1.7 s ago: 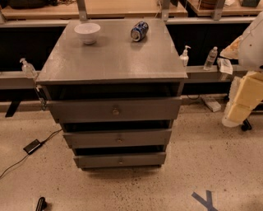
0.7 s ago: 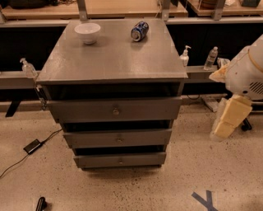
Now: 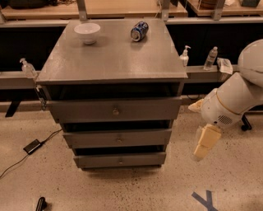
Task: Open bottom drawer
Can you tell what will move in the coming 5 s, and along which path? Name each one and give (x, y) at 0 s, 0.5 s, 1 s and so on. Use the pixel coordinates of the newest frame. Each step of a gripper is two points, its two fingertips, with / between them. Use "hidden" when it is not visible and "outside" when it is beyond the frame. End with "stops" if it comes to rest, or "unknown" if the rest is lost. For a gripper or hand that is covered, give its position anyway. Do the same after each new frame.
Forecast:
robot gripper with yellow fingers: (189, 108)/(196, 159) (186, 111)/(192, 163) (178, 121)/(185, 170) (168, 132)/(176, 179) (159, 141)/(166, 184) (153, 146)/(160, 188) (154, 147)/(160, 187) (154, 148)/(159, 185) (150, 151)/(155, 186) (146, 154)/(150, 188) (143, 157)/(146, 190)

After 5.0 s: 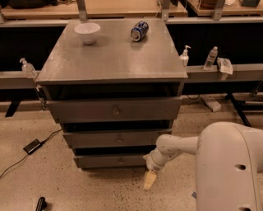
robot gripper with yellow fingers: (143, 157)/(146, 190) (143, 159)/(146, 193) (142, 161)/(145, 196) (141, 162)/(144, 198) (139, 160)/(143, 195) (139, 157)/(143, 191) (140, 155)/(144, 188) (141, 152)/(144, 185) (141, 151)/(143, 183) (141, 149)/(142, 180) (142, 147)/(141, 178)

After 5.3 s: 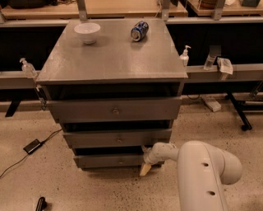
robot gripper with yellow fingers: (142, 146)/(141, 176) (141, 147)/(140, 175) (140, 147)/(139, 176) (139, 149)/(138, 169) (138, 151)/(137, 162) stops

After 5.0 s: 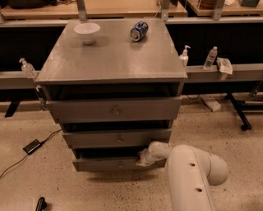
robot gripper with yellow fingers: (138, 153)/(136, 164) (138, 153)/(136, 164) (138, 153)/(136, 164) (138, 151)/(137, 172) (138, 149)/(138, 179) (138, 150)/(138, 179) (137, 153)/(136, 176) (136, 156)/(135, 169) stops

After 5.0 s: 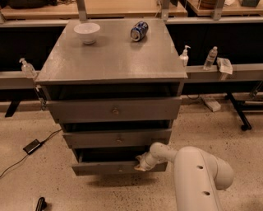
robot gripper with yellow fingers: (136, 157)/(135, 168) (136, 157)/(135, 168) (136, 157)/(135, 168) (136, 157)/(135, 177) (137, 155)/(137, 181) (139, 153)/(138, 182) (141, 152)/(140, 183) (142, 156)/(140, 177) (142, 162)/(141, 172) (142, 163)/(140, 173) (141, 164)/(140, 174)

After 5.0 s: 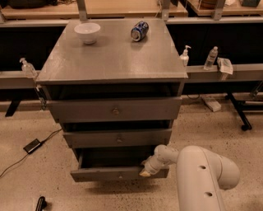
grey bottom drawer: (120, 164) (120, 165) (120, 166) (120, 166) (120, 166) (120, 166) (120, 166) (120, 168) (120, 171) stops
robot gripper with yellow fingers: (141, 164)/(140, 174) (141, 165)/(140, 176) (141, 165)/(140, 180) (141, 164)/(140, 186) (141, 164)/(140, 191) (142, 163)/(140, 192) (143, 162)/(141, 193) (143, 169)/(141, 189) (143, 174)/(141, 187) (143, 176)/(141, 188) (142, 177)/(141, 190)

